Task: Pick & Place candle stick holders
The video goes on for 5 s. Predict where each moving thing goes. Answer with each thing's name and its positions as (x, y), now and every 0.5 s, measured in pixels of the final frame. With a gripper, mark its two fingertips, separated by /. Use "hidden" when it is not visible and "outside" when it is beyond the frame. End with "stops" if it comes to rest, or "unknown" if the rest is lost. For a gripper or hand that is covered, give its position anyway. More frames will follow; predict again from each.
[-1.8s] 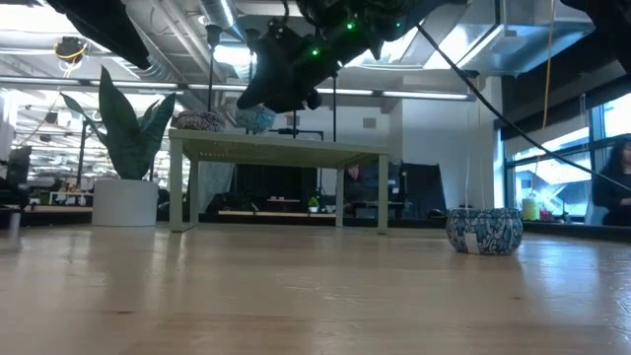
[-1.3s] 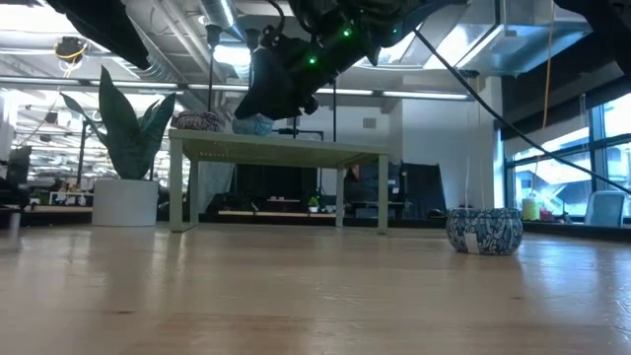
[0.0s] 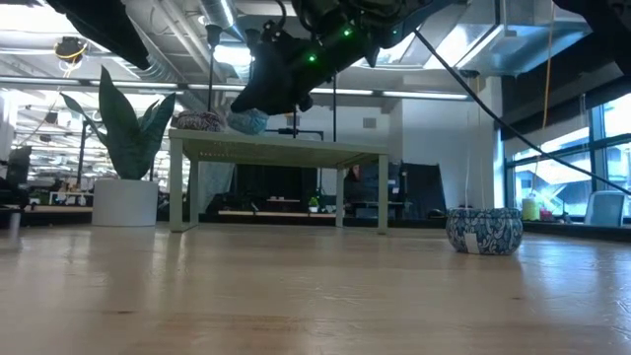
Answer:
robot's right gripper: (233, 107)/(249, 114) (231, 105)/(246, 113) (231, 105)/(246, 112) (232, 106)/(245, 111) (234, 109)/(248, 112) (234, 109)/(252, 110) (234, 111)/(253, 108) (245, 117)/(261, 97) (336, 120)/(338, 108) (416, 95)/(419, 88) (474, 120)/(475, 127)

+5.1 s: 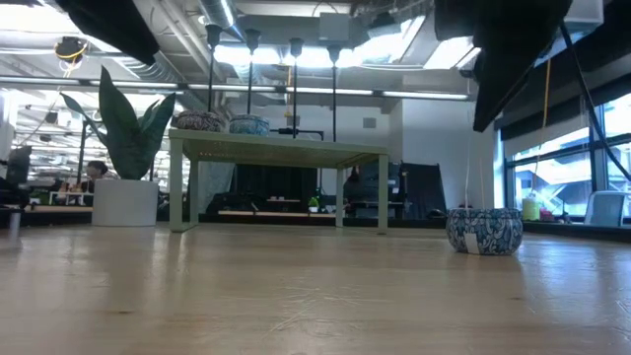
dark blue patterned candle holder: (484, 231) (484, 231) (484, 231) (484, 231) (483, 232) (485, 231) (458, 215) (416, 183) (348, 114) (333, 107) (333, 107)
robot's left gripper: (154, 63)/(156, 52) (155, 61)/(159, 51) (156, 61)/(159, 50) (156, 61)/(159, 50) (155, 61)/(159, 50) (155, 61)/(159, 50) (155, 61)/(159, 50) (155, 61)/(159, 50) (138, 73)/(133, 56) (96, 84)/(72, 54) (116, 80)/(91, 59)
robot's right gripper: (478, 118)/(477, 131) (457, 117)/(453, 138) (454, 179)/(468, 185) (459, 212)/(492, 214) (445, 215)/(480, 220) (471, 225)/(500, 226) (468, 224)/(493, 226) (408, 179)/(433, 191) (333, 96)/(355, 110) (326, 100)/(347, 111) (326, 101)/(347, 112)

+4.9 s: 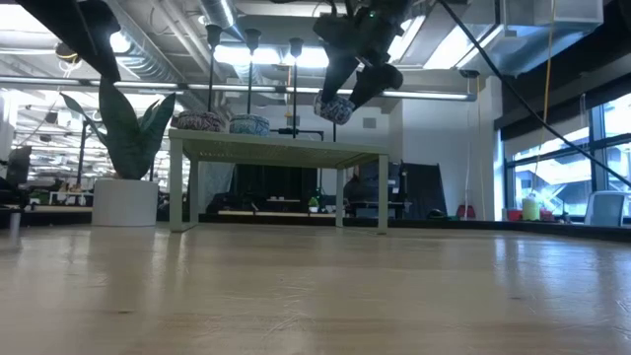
dark blue patterned candle holder: (333, 107) (333, 107) (332, 107) (332, 107) (332, 107) (332, 107) (332, 107) (331, 107) (321, 111) (306, 119) (301, 129)
robot's left gripper: (116, 80)/(91, 59) (116, 80)/(91, 59) (116, 80)/(91, 59) (116, 80)/(91, 59) (116, 80)/(91, 58) (116, 80)/(91, 58) (116, 80)/(91, 59) (138, 70)/(97, 61) (171, 28)/(126, 1) (162, 30)/outside (166, 31)/outside
robot's right gripper: (326, 101)/(347, 112) (324, 98)/(344, 112) (324, 99)/(345, 113) (324, 99)/(345, 113) (324, 99)/(345, 113) (325, 99)/(345, 113) (325, 99)/(345, 113) (323, 98)/(344, 113) (315, 94)/(338, 108) (296, 109)/(320, 123) (291, 122)/(314, 135)

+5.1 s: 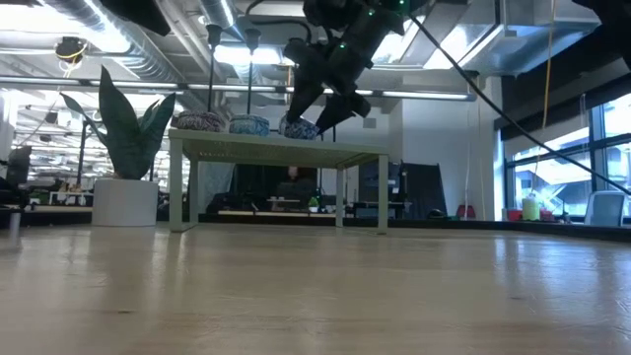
dark blue patterned candle holder: (299, 128) (299, 128) (290, 125) (288, 125) (287, 123) (285, 122) (291, 126) (296, 128) (293, 127) stops
robot's right gripper: (290, 122)/(312, 135) (289, 122)/(311, 135) (282, 118)/(302, 130) (281, 117)/(301, 131) (278, 113)/(297, 128) (277, 111)/(296, 127) (289, 121)/(307, 134) (291, 124)/(308, 132) (292, 124)/(306, 131) (287, 121)/(301, 128) (288, 121)/(302, 129)

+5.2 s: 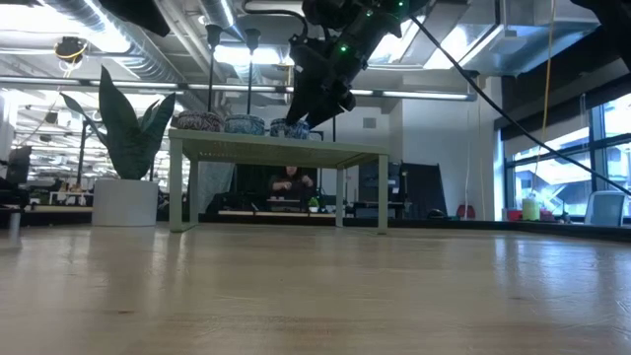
robot's left gripper: (165, 32)/outside (165, 32)/outside (184, 29)/(164, 7) (203, 64)/(215, 50) (227, 52)/(234, 33) (228, 49)/(237, 34) (230, 47)/(240, 31) (230, 47)/(240, 31) (230, 47)/(240, 31) (230, 46)/(239, 31) (235, 36)/(207, 20)
robot's right gripper: (288, 122)/(303, 129) (306, 101)/(318, 111) (439, 44)/(439, 76) outside/(628, 10) outside outside outside outside outside outside outside

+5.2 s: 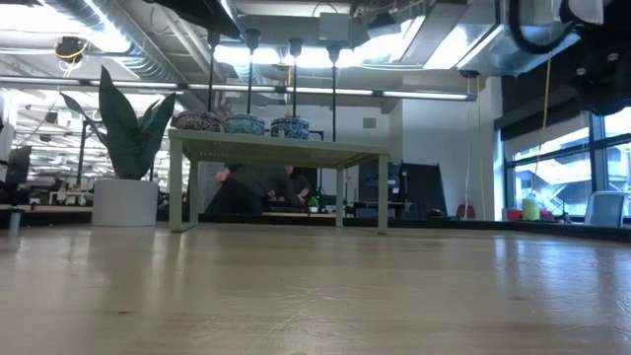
red patterned candle holder: hidden (586, 228) (428, 137) (400, 136) (373, 134) (351, 133) stops
robot's left gripper: (237, 35)/(211, 20) (238, 36)/(214, 23) (237, 36)/(214, 23) (237, 36)/(214, 23) (239, 37)/(223, 29) (239, 37)/(224, 29) (239, 37)/(224, 29) (239, 37)/(225, 29) (239, 38)/(226, 29) (237, 39)/(234, 33) (237, 38)/(235, 35)
robot's right gripper: outside (572, 223)/(614, 225) (421, 134)/(451, 143) (353, 105)/(378, 115) (344, 123)/(366, 133) (342, 129)/(364, 139) (338, 127)/(360, 138) (335, 112)/(355, 121) (360, 75)/(373, 86) (373, 115)/(378, 117) (364, 132)/(368, 133)

